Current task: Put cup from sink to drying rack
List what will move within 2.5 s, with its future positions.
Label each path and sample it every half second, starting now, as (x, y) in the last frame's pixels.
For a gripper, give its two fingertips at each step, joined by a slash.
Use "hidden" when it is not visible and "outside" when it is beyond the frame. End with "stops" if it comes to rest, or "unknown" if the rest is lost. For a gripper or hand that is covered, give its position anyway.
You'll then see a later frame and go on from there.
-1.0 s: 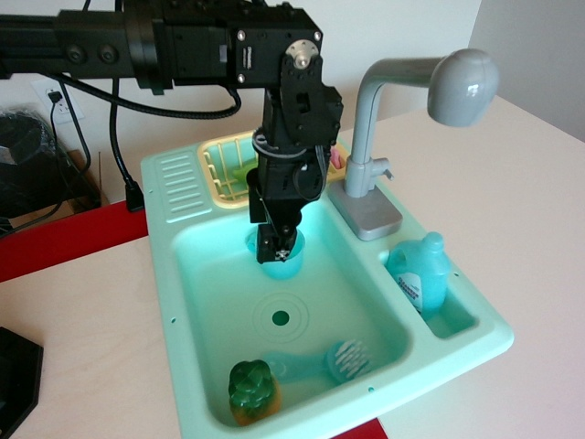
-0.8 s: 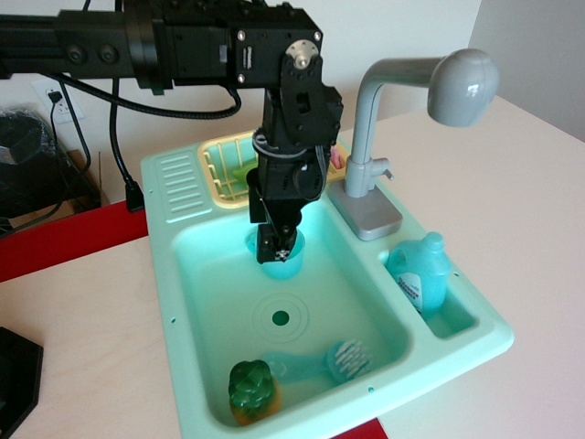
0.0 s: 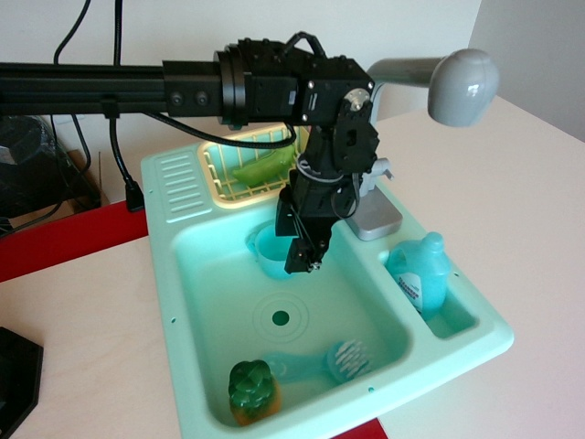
blue plastic cup: (278, 251) (284, 250) (284, 250) (272, 210) (259, 170) (247, 130)
black robot gripper: (292, 271)/(282, 234) (291, 288)/(282, 252) (285, 286)/(282, 259) (276, 242)/(273, 218) (266, 198)/(263, 177) (257, 153)/(253, 136)

